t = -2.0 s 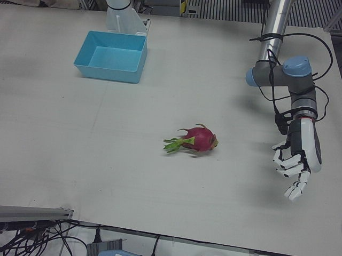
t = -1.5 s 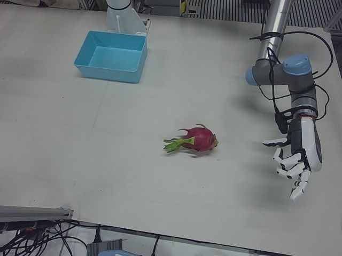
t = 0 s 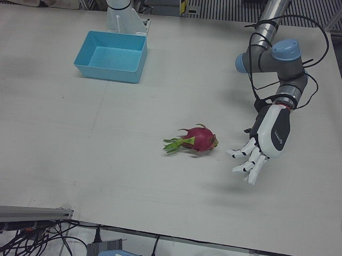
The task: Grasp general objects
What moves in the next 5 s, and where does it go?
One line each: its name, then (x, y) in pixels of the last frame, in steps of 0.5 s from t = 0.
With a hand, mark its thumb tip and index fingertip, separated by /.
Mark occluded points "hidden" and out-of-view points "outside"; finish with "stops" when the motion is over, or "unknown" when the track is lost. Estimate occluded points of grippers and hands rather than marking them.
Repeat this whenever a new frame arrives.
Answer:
white and black five-fingered robot hand: (245, 131)/(227, 151) (236, 128)/(220, 145) (227, 126)/(213, 138) (219, 125)/(205, 137) (211, 125)/(194, 143) (203, 126)/(184, 148) (198, 126)/(179, 150) (195, 126)/(179, 148) (196, 127)/(180, 147) stops

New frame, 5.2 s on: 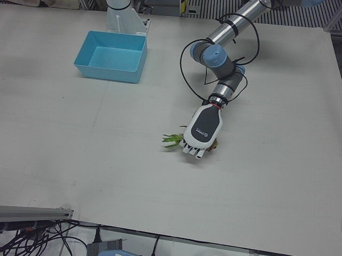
pink dragon fruit with green leaves: (195, 138) (174, 119) (154, 99) (132, 72) (120, 54) (109, 38) (99, 22) (106, 31) (114, 44) (116, 48) (116, 48)
white and black five-fingered robot hand: (197, 127)/(182, 145) (178, 109)/(162, 123) (159, 90)/(142, 100) (138, 64)/(121, 74) (126, 47)/(108, 53) (117, 32)/(97, 35) (108, 18)/(87, 17) (112, 25)/(90, 24) (116, 36)/(94, 33) (141, 87)/(126, 85) (183, 126)/(174, 130)

